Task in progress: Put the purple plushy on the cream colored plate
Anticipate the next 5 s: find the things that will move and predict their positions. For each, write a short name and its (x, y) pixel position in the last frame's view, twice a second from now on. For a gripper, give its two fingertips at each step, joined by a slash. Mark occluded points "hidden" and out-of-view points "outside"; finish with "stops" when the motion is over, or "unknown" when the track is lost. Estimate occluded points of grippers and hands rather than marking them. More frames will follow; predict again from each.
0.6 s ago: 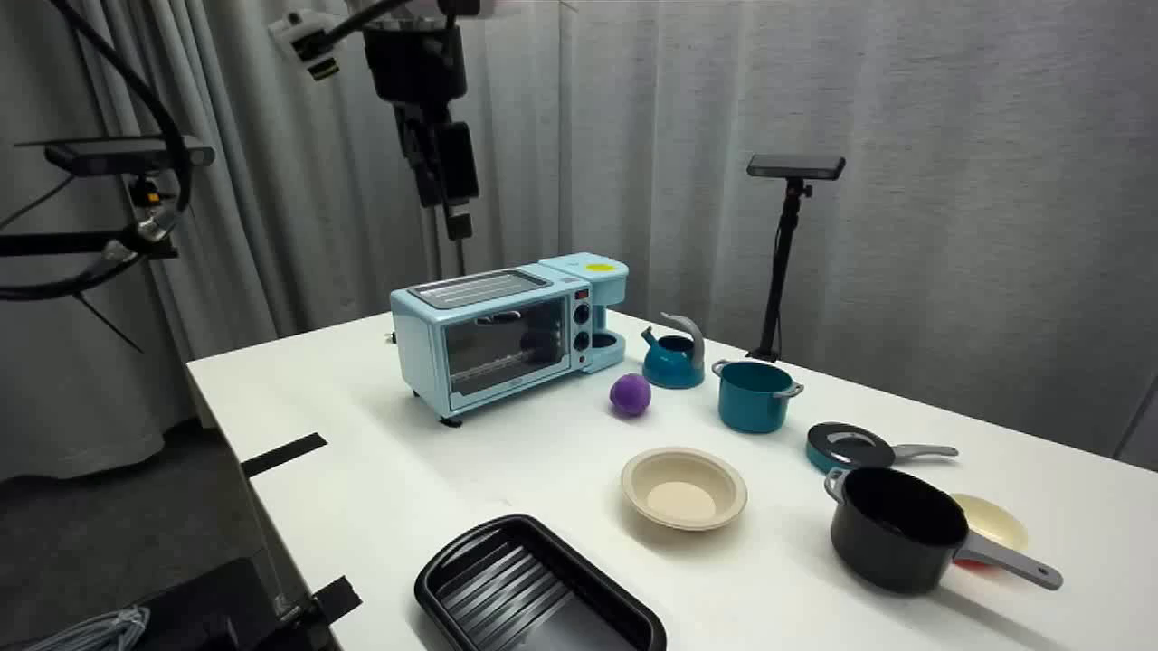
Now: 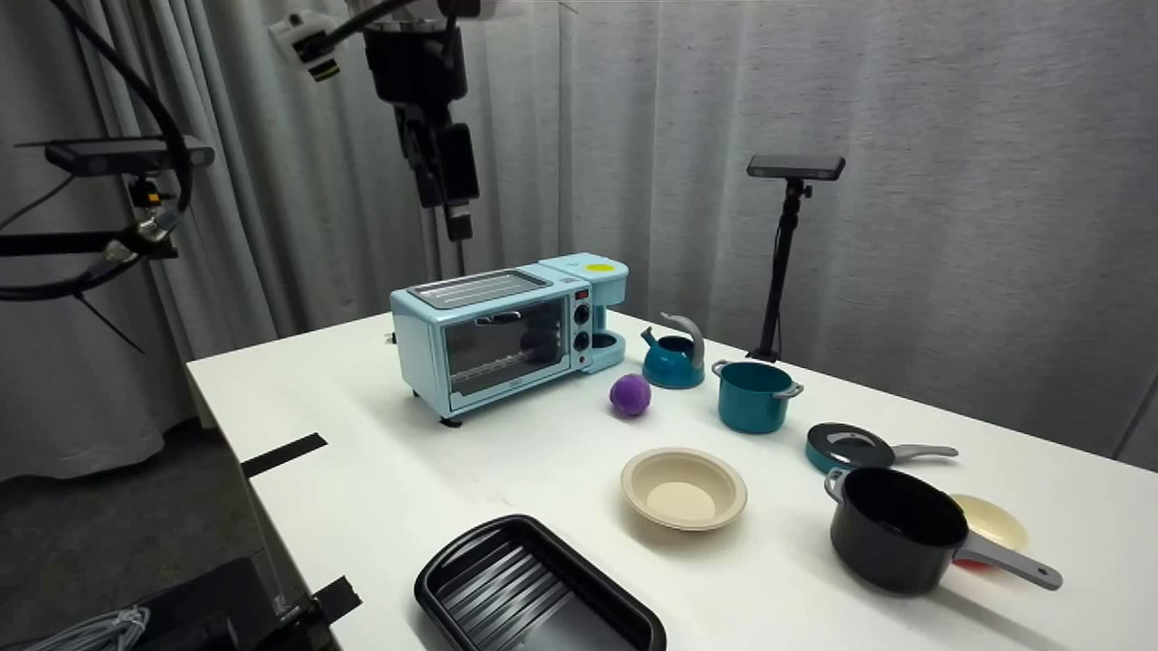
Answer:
purple plushy: (630, 394) (630, 394) (630, 394) (630, 394) (630, 394) (630, 394) (635, 388) (644, 379) (653, 370) (674, 359) (701, 349)
gripper: (461, 236)/(435, 206) (461, 236)/(435, 206) (471, 248)/(445, 217) (518, 272)/(493, 247) (587, 302)/(560, 280) (612, 341)/(586, 316) (624, 380)/(600, 353) (647, 399)/(624, 376) (659, 379)/(649, 369) (666, 310)/(661, 305) (701, 258)/(695, 254)

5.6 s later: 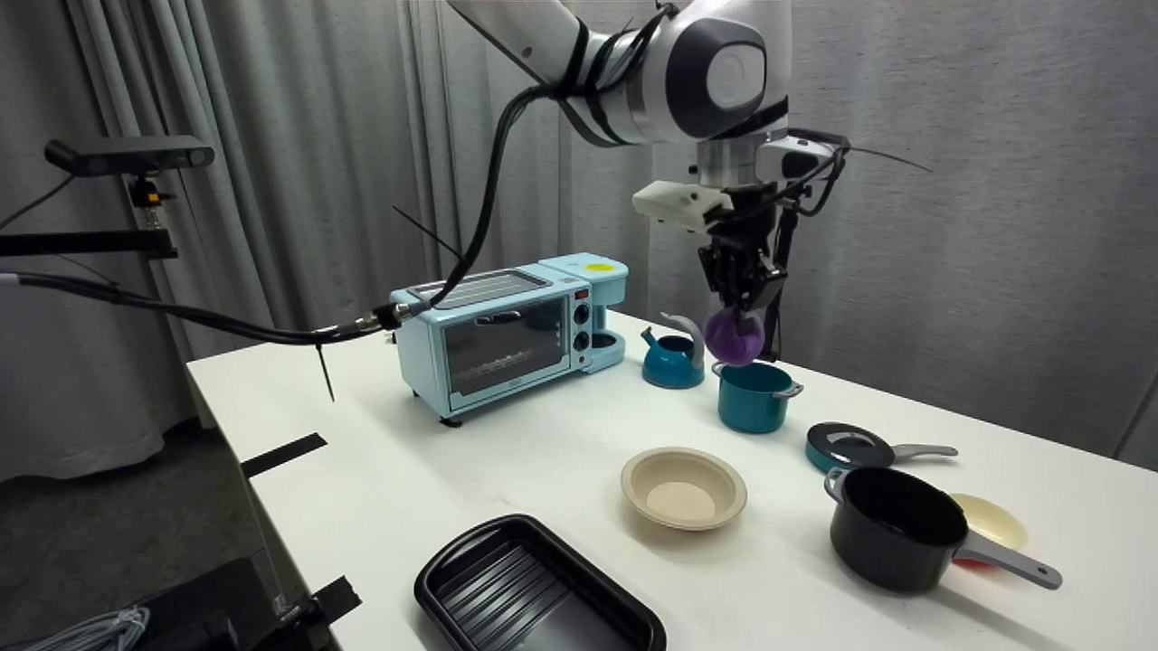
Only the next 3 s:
purple plushy: (733, 336) (691, 437) (687, 473) (676, 472) (662, 485) stops
gripper: (744, 334)/(736, 330) (700, 437)/(692, 432) (697, 470)/(688, 465) (695, 464)/(674, 453) (719, 435)/(673, 413) (730, 388)/(682, 368) (731, 381)/(683, 362)

